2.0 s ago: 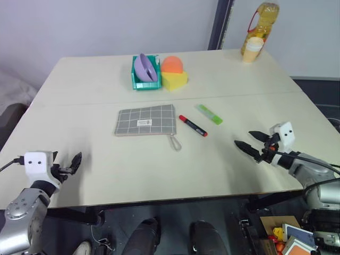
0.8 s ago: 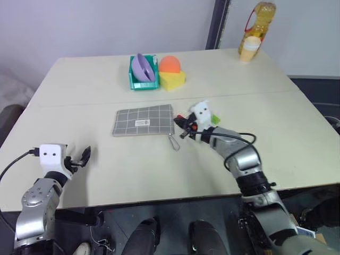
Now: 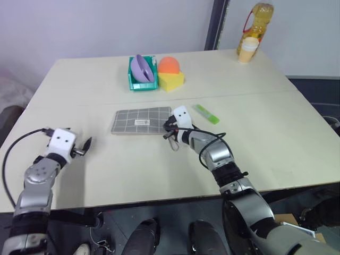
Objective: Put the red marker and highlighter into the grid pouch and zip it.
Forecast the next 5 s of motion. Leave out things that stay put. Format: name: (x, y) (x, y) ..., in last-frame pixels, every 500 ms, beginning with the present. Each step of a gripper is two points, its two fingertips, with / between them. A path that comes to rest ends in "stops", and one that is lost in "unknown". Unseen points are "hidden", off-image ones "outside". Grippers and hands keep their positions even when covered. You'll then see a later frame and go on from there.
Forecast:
gray grid pouch: (142, 121) (141, 120) (141, 120) (136, 119) (129, 123) (135, 122) (140, 123) (147, 124) (143, 120) (140, 118) (141, 116)
left gripper: (70, 129)/(91, 137) (102, 116)/(114, 129) (122, 121)/(125, 129) (115, 125)/(116, 130) (108, 136)/(111, 140) (116, 136)/(119, 138) (122, 135)/(125, 137) (127, 134)/(129, 136) (122, 132)/(125, 134) (119, 130)/(122, 132) (120, 128)/(123, 131)
right gripper: (163, 125)/(168, 120) (162, 125)/(167, 120) (163, 125)/(167, 120) (169, 117)/(175, 113) (170, 122)/(178, 119) (157, 132)/(166, 125) (147, 135)/(152, 131) (140, 141)/(143, 137) (160, 138)/(167, 130) (182, 132)/(192, 123) (192, 131)/(195, 126)

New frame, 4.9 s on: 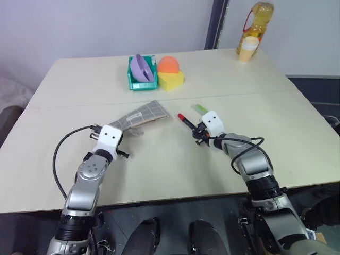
gray grid pouch: (140, 116) (142, 112) (144, 114) (149, 118) (163, 118) (159, 119) (153, 117) (148, 114) (149, 113) (150, 113) (159, 117)
red and black marker: (190, 125) (182, 127) (180, 125) (185, 127) (170, 128) hidden hidden hidden hidden hidden hidden
green highlighter: (206, 114) (206, 114) (206, 114) (206, 114) (207, 114) (206, 114) (205, 114) (205, 112) (180, 123) (176, 125) (175, 128)
left gripper: (120, 129)/(123, 131) (122, 124)/(125, 126) (124, 126)/(127, 128) (131, 131)/(134, 133) (143, 133)/(146, 136) (137, 130)/(140, 133) (131, 126)/(134, 129) (128, 124)/(131, 126) (129, 122)/(132, 124) (131, 124)/(134, 126) (140, 127)/(143, 129)
right gripper: (192, 130)/(196, 126) (188, 133)/(191, 128) (186, 132)/(190, 126) (188, 132)/(191, 126) (171, 130)/(173, 126) (188, 127)/(198, 117) (202, 122)/(215, 110) (207, 119)/(214, 113) (187, 133)/(192, 125) (181, 135)/(187, 128) (178, 135)/(185, 127)

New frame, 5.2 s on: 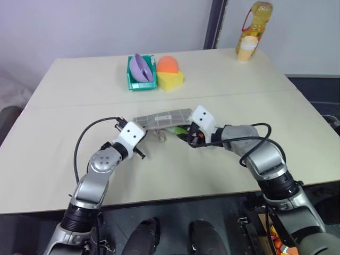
gray grid pouch: (163, 119) (167, 115) (173, 109) (175, 107) (180, 107) (183, 108) (161, 99) (165, 107) (168, 108) (168, 108) (152, 111)
green highlighter: (175, 130) (174, 120) (176, 113) hidden hidden hidden hidden hidden hidden hidden hidden
left gripper: (144, 128)/(147, 131) (146, 124)/(149, 127) (147, 115)/(151, 117) (150, 115)/(153, 117) (154, 116)/(157, 118) (156, 117)/(159, 119) (138, 112)/(141, 114) (141, 114)/(144, 116) (143, 114)/(146, 116) (143, 114)/(147, 116) (126, 116)/(130, 118)
right gripper: (177, 135)/(183, 127) (169, 146)/(181, 127) (163, 152)/(175, 136) (151, 121)/(164, 115) (157, 119)/(161, 116) (165, 123)/(170, 120) (168, 127)/(176, 122) (156, 128)/(167, 122) (151, 126)/(162, 120) (155, 120)/(158, 118) (186, 121)/(189, 118)

